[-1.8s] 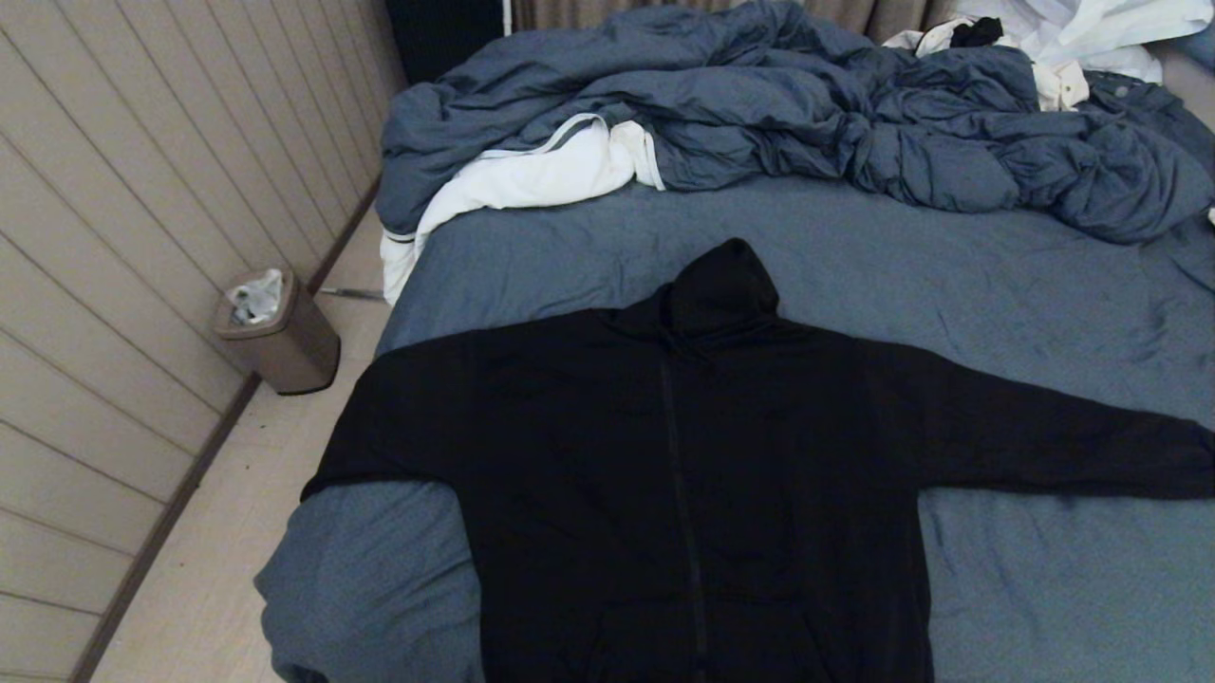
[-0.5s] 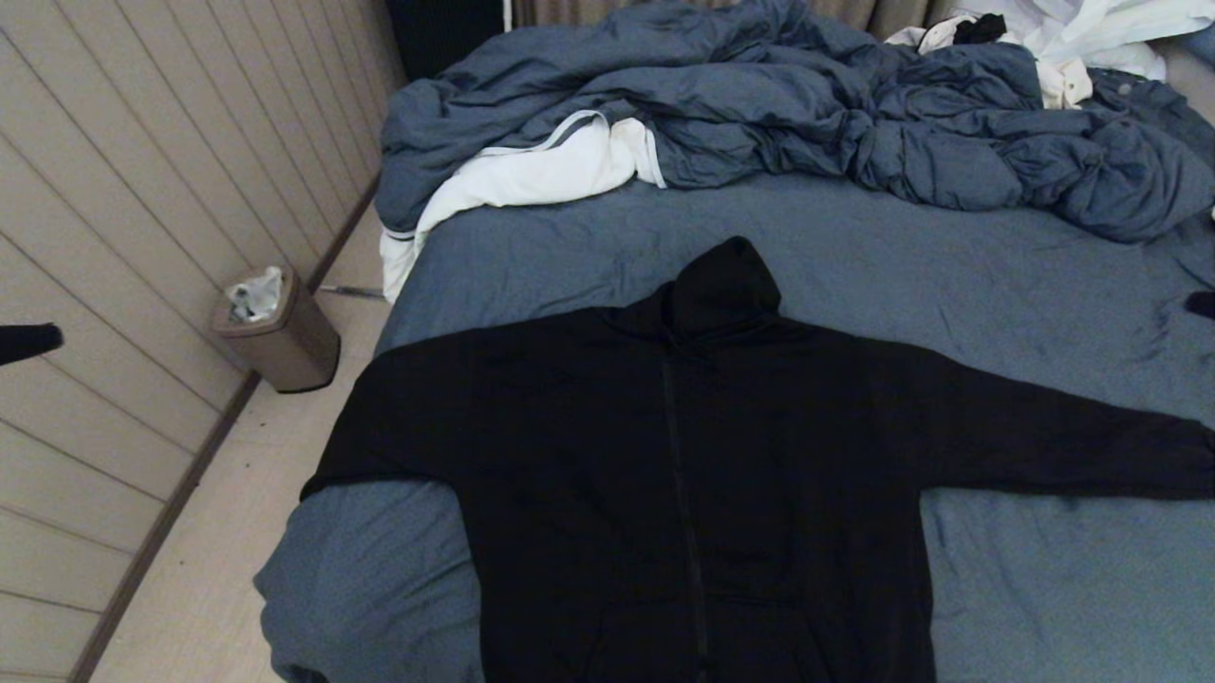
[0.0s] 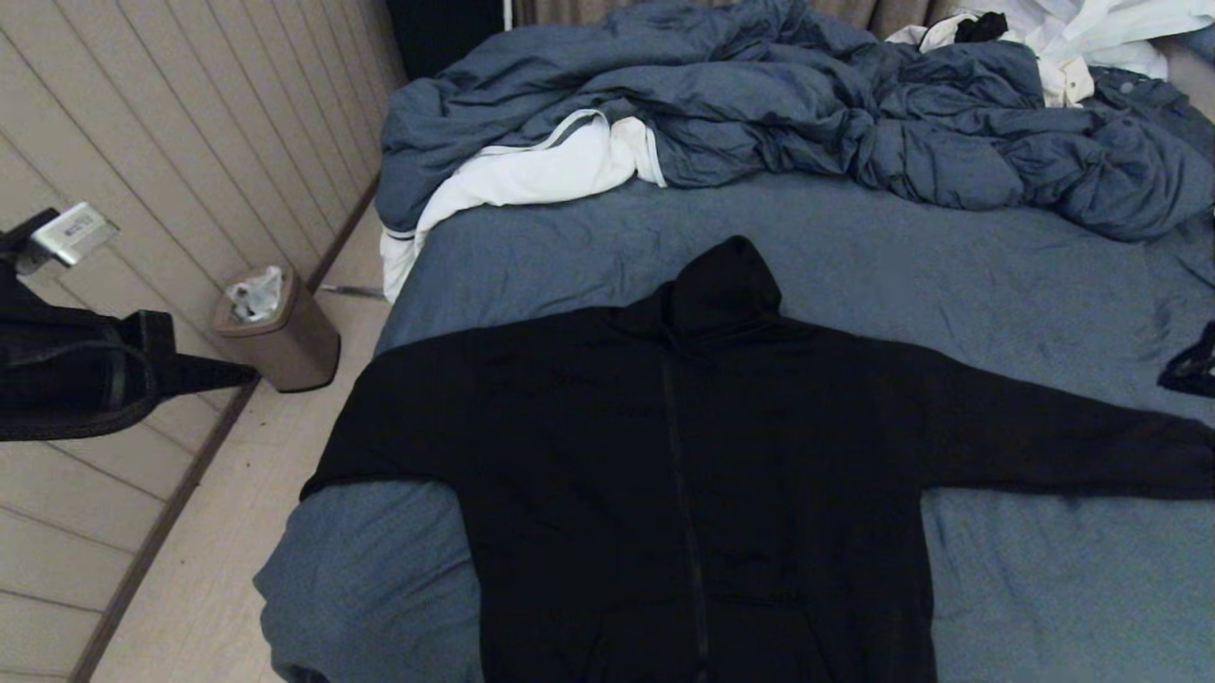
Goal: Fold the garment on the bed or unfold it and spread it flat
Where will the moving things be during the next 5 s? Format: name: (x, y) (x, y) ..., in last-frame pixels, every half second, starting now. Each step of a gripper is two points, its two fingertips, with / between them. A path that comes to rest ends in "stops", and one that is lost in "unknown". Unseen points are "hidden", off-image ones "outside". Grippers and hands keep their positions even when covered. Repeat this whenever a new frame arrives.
robot's left gripper: (251, 378)/(252, 377) (332, 390)/(334, 390) (359, 405)/(361, 405) (358, 411)/(360, 411) (357, 416)/(359, 415) (355, 406)/(357, 406) (355, 419)/(357, 419) (356, 422)/(358, 421) (339, 428)/(341, 427) (263, 450)/(265, 450) (192, 463)/(194, 462)
robot's right gripper: (1162, 392)/(1166, 394) outside outside outside outside outside (1165, 452)/outside (1167, 472)/(1213, 492) (1202, 467)/(1207, 470) (1119, 384)/(1124, 386) (986, 276)/(992, 278)

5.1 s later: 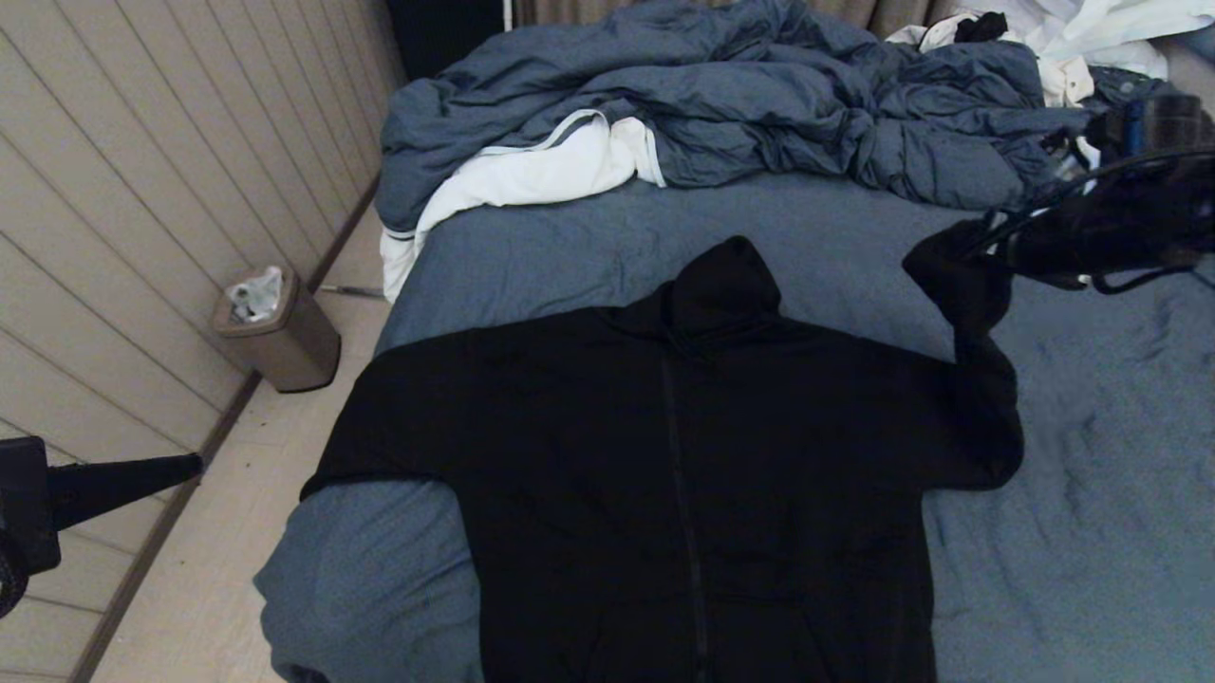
black zip-up hoodie: (699, 471) (675, 475) (665, 479) stops
robot's left gripper: (188, 465)/(190, 464) (164, 495)/(166, 495) (147, 520)/(149, 520) (138, 536)/(140, 536) (137, 540)/(139, 540) (129, 542)/(131, 542) (159, 526)/(160, 525) (182, 523)/(184, 522) (182, 486)/(183, 485) (163, 466)/(165, 464) (197, 465)/(198, 464)
robot's right gripper: (967, 266)/(972, 268) (784, 256)/(789, 257) (690, 301)/(696, 301) (645, 345)/(663, 342) (616, 360)/(677, 345) (623, 379)/(680, 365) (625, 383)/(699, 366) (732, 352)/(737, 351) (869, 326)/(872, 325) (954, 291)/(958, 291) (950, 272)/(953, 272)

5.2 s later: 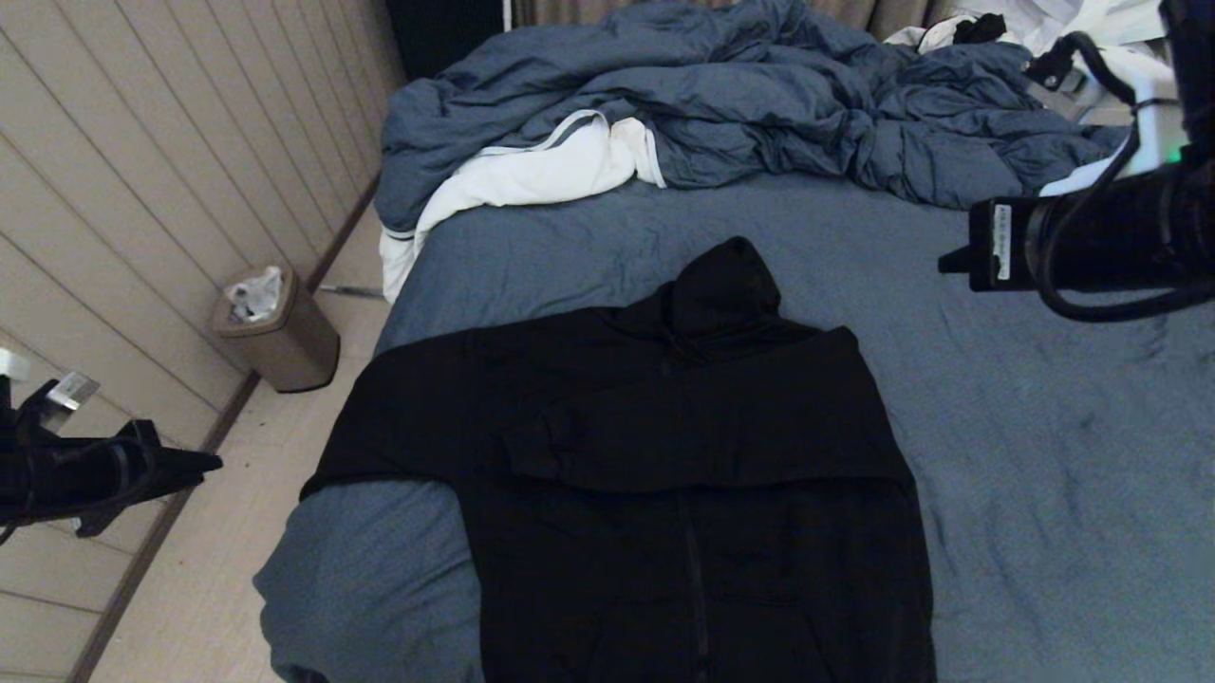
robot's left gripper: (203, 481)/(221, 465) (244, 485)/(292, 450) (283, 485)/(337, 443) (318, 487)/(364, 450) (345, 454)/(347, 452) (371, 395)/(373, 394) (476, 356)/(478, 355) (549, 403)/(552, 402) (549, 423)/(560, 420) (537, 406)/(592, 392) (464, 411)/(515, 395)
robot's right gripper: (946, 272)/(949, 272) (946, 260)/(949, 260) (956, 252)/(960, 252) (948, 263)/(951, 263) (948, 260)/(951, 260) (967, 269)/(970, 270) (1034, 256)/(1038, 257) (994, 284)/(998, 285) (970, 289)/(973, 289) (954, 258)/(957, 258) (957, 249)/(960, 249)

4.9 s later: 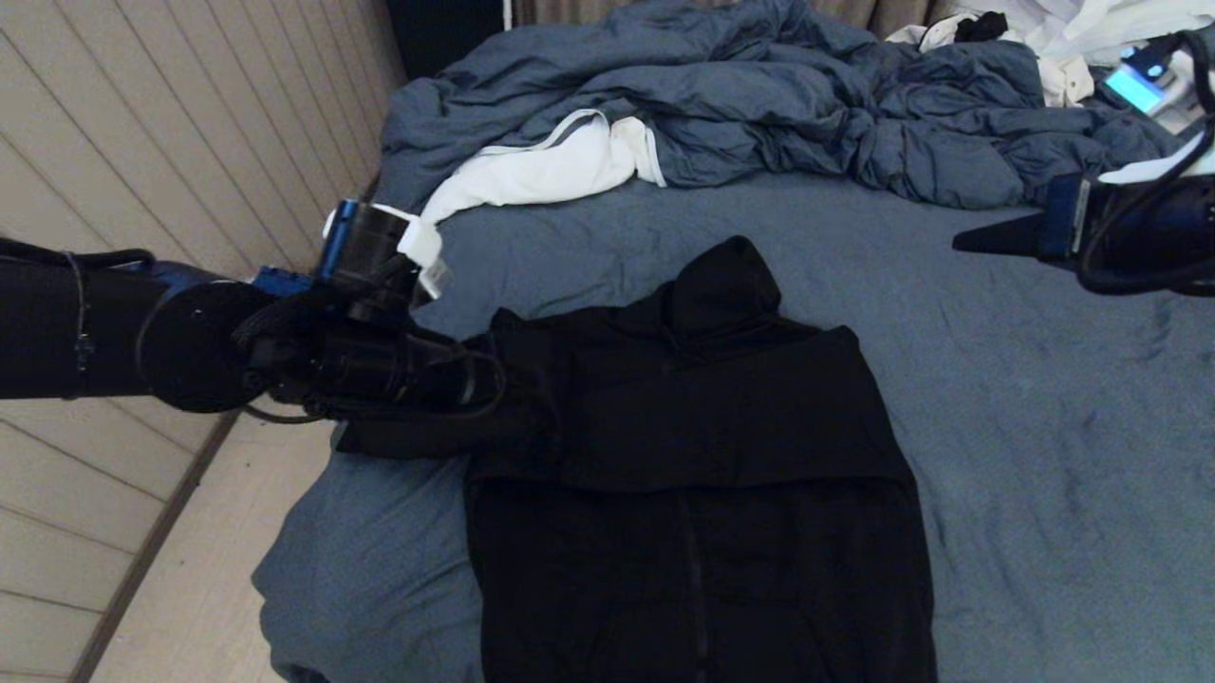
robot's left gripper: (479, 401)/(538, 383) (460, 427)/(462, 427) (474, 439)/(479, 437) (415, 438)/(466, 419) (398, 450)/(463, 423) (402, 449)/(470, 420) (396, 443)/(466, 414) (401, 445)/(456, 420) (435, 422)/(437, 421) (442, 405)/(444, 404) (393, 409)/(427, 393)
robot's right gripper: (958, 249)/(960, 249) (948, 250)/(950, 250) (940, 252)/(943, 253) (932, 259)/(935, 259) (924, 266)/(926, 267) stops

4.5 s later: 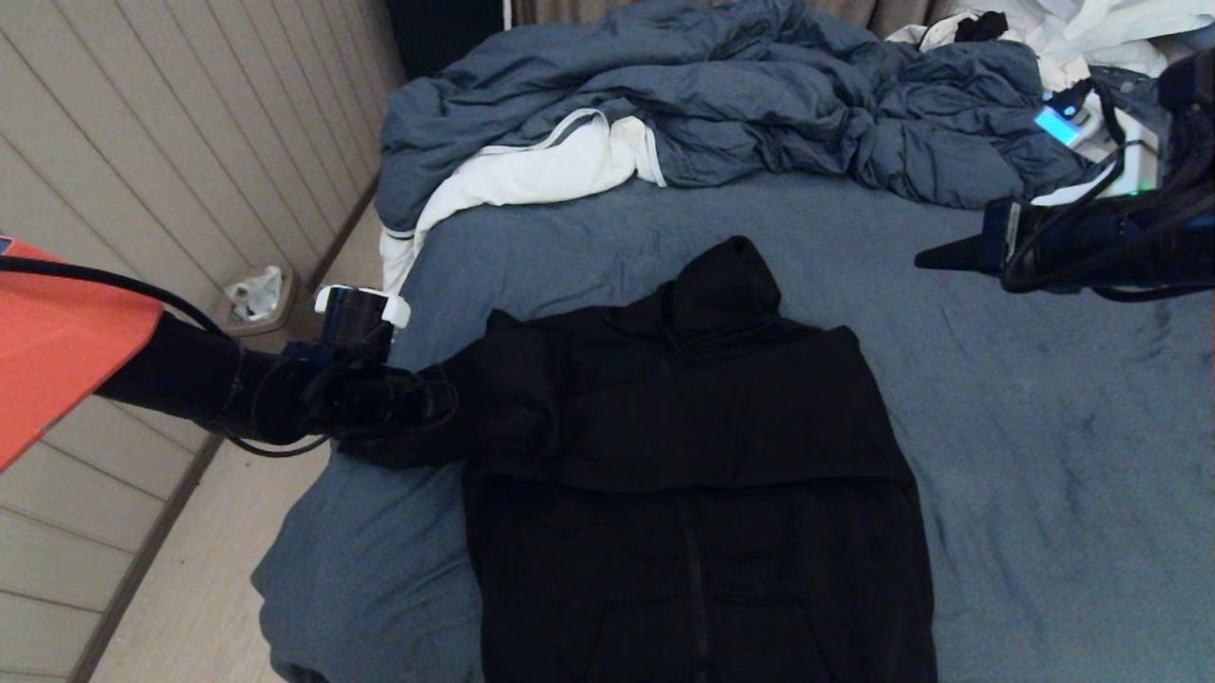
robot's left gripper: (445, 405)/(446, 404) (395, 408)/(426, 393) (381, 438)/(437, 412) (379, 454)/(443, 425) (399, 449)/(445, 427) (425, 422)/(426, 421) (457, 373)/(458, 373) (505, 318)/(507, 317) (622, 345)/(624, 345) (634, 383)/(677, 384) (607, 370)/(685, 365)

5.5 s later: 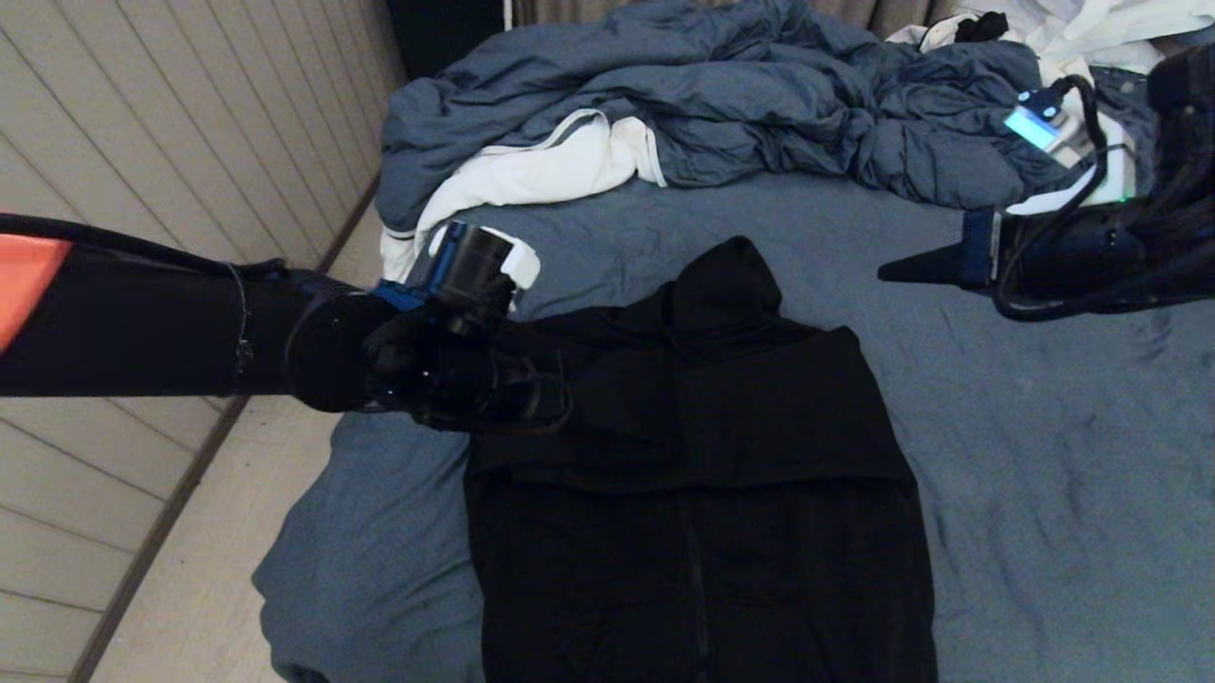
robot's left gripper: (532, 402)/(572, 399) (574, 422)/(576, 422) (603, 404)/(604, 404) (690, 419)/(692, 419) (718, 416)/(720, 416) (557, 396)/(559, 396) (399, 424)/(400, 423) (355, 424)/(357, 424) (364, 347)/(365, 346) (380, 355)/(386, 353) (396, 336)/(443, 324)
robot's right gripper: (886, 278)/(888, 278) (872, 285)/(875, 286) (876, 279)/(878, 280) (876, 278)/(878, 279) (876, 282)/(878, 282) (875, 272)/(877, 273) (898, 362)/(900, 363) (939, 372)/(942, 373) (971, 325)/(974, 326) (951, 331)/(953, 331) (927, 312)/(929, 312)

